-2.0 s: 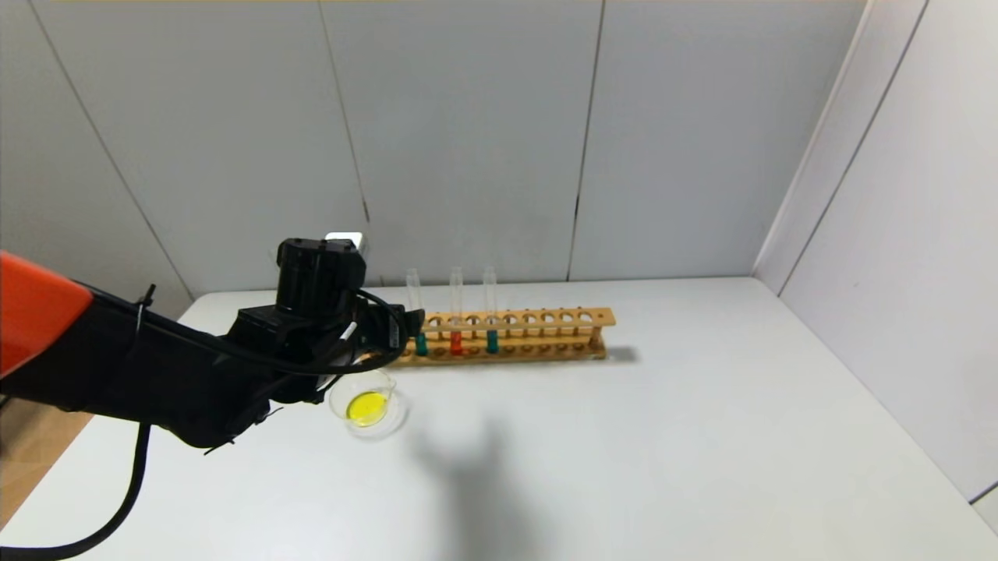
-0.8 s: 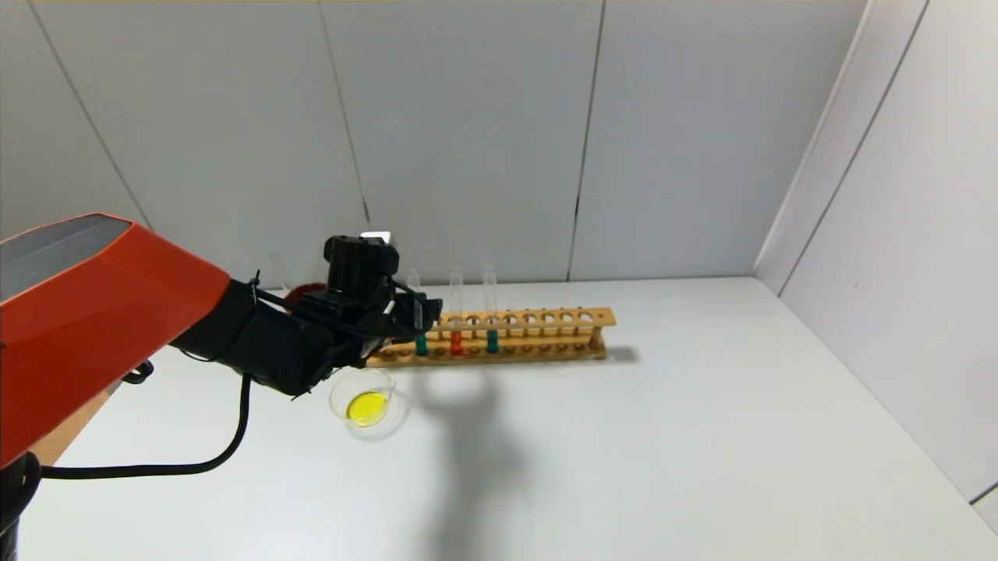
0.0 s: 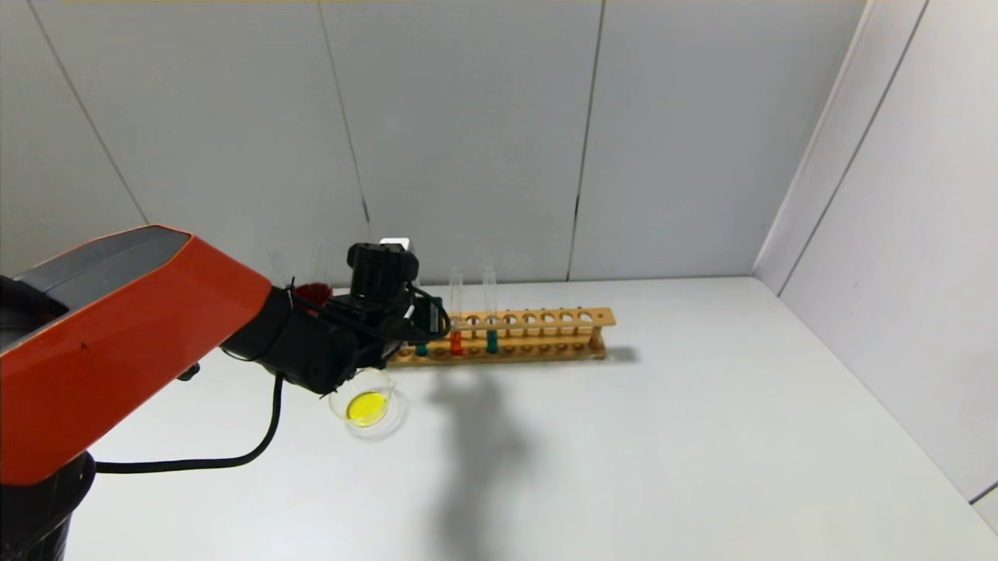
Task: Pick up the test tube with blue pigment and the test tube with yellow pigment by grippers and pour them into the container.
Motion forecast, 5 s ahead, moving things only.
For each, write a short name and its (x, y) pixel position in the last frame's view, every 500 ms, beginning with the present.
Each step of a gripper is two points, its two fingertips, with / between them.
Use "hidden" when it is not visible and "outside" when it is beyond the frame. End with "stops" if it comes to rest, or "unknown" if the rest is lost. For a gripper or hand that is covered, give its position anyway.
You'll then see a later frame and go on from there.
test tube with blue pigment: (416, 312) (418, 312) (409, 288) (377, 237) (350, 197) (300, 175) (250, 160) (206, 189) (175, 211) (193, 209) (223, 212)
robot's left gripper: (408, 300)/(438, 300) (419, 300)/(428, 300) (403, 277)/(412, 278) (378, 230)/(389, 231) (356, 188)/(368, 190) (313, 167)/(327, 169) (247, 135)/(264, 137) (194, 159)/(212, 161) (172, 190)/(188, 193) (196, 189)/(209, 199) (227, 197)/(237, 208)

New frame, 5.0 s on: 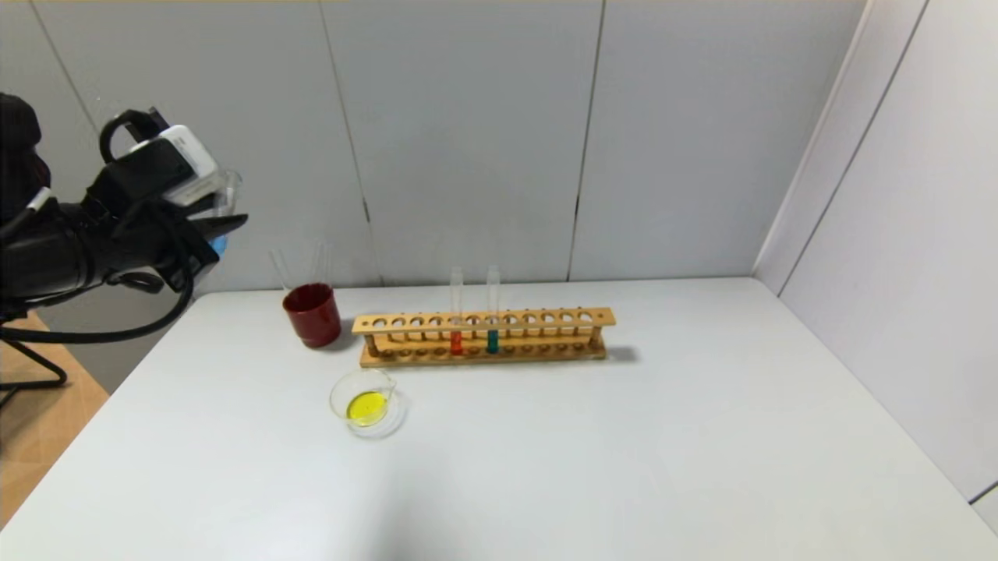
test tube with blue pigment: (223, 212) (230, 248) (231, 262) (249, 267) (274, 268) (287, 273) (290, 275) (294, 277) (298, 281) (300, 285) (304, 287)
robot's left gripper: (227, 197)/(237, 208) (238, 254)/(245, 266) (226, 260)/(230, 272) (239, 264)/(241, 277) (269, 257)/(272, 269) (282, 269)/(284, 280) (288, 254)/(290, 264) (291, 260)/(292, 271) (300, 265)/(301, 276) stops

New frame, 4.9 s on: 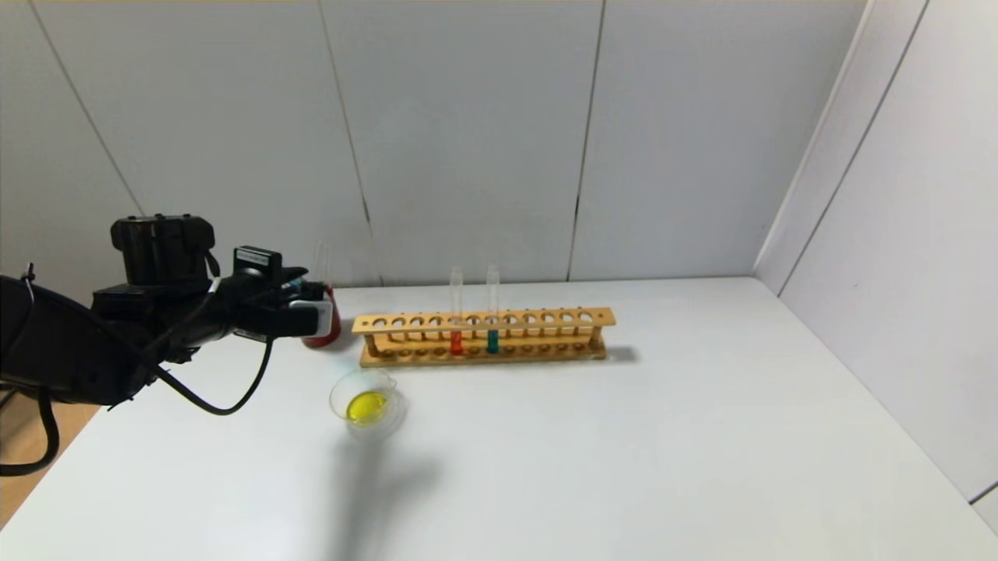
test tube with blue pigment: (302, 287) (308, 289) (312, 291) (314, 292) (316, 294) stops
robot's left gripper: (301, 270)/(301, 280) (304, 274)/(303, 284) (307, 277)/(306, 286) (309, 274)/(307, 284) (310, 277)/(309, 286) (317, 278)/(315, 288) (317, 281)/(315, 290) (322, 282)/(320, 291) stops

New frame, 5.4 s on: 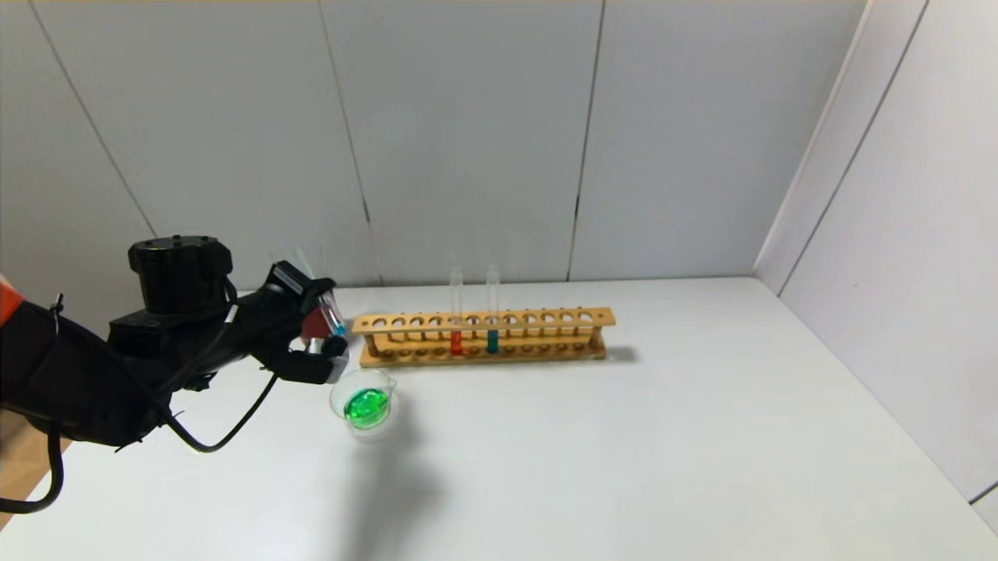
test tube with blue pigment: (323, 295) (322, 290) (321, 285) (318, 278) (313, 264) (307, 262) (287, 248) (276, 230) (270, 213) (264, 196) (276, 225)
robot's left gripper: (328, 282)/(325, 291) (333, 290)/(329, 298) (331, 281)/(327, 288) (329, 270)/(323, 277) (324, 260)/(318, 267) (321, 259)/(316, 266) (279, 245)/(279, 256) (269, 180)/(278, 190) (265, 167)/(277, 170) (258, 177)/(269, 178) (276, 208)/(286, 208)

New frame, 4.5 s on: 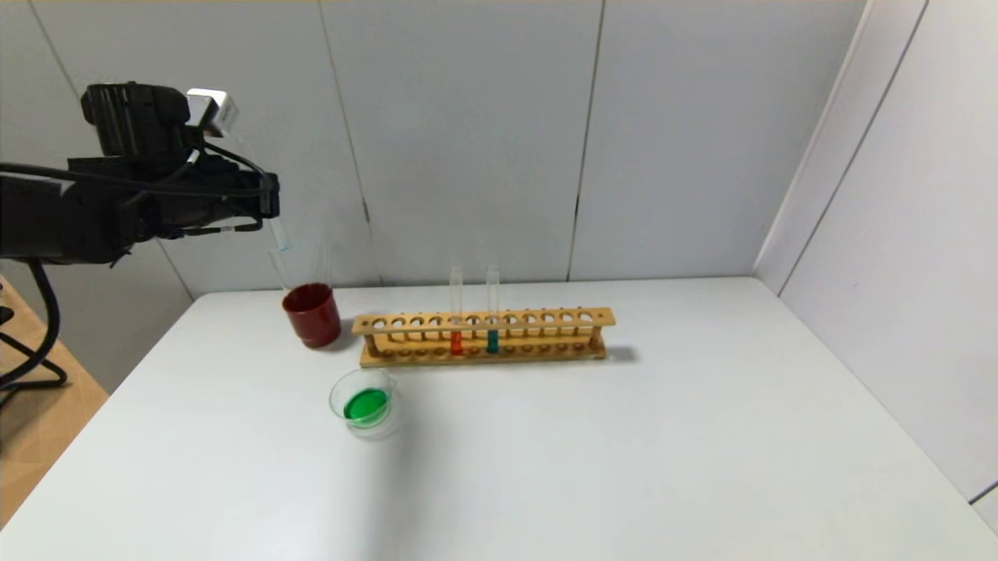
test tube with blue pigment: (264, 195) (276, 228) (284, 252) (293, 275) (296, 293) (296, 302) stops
robot's left gripper: (259, 178)/(270, 179) (276, 210)/(287, 211) (281, 234)/(291, 234) (285, 234)/(298, 235) (266, 237)/(317, 240) (229, 183)/(299, 187) (71, 176)/(184, 180) outside/(74, 291) outside outside outside

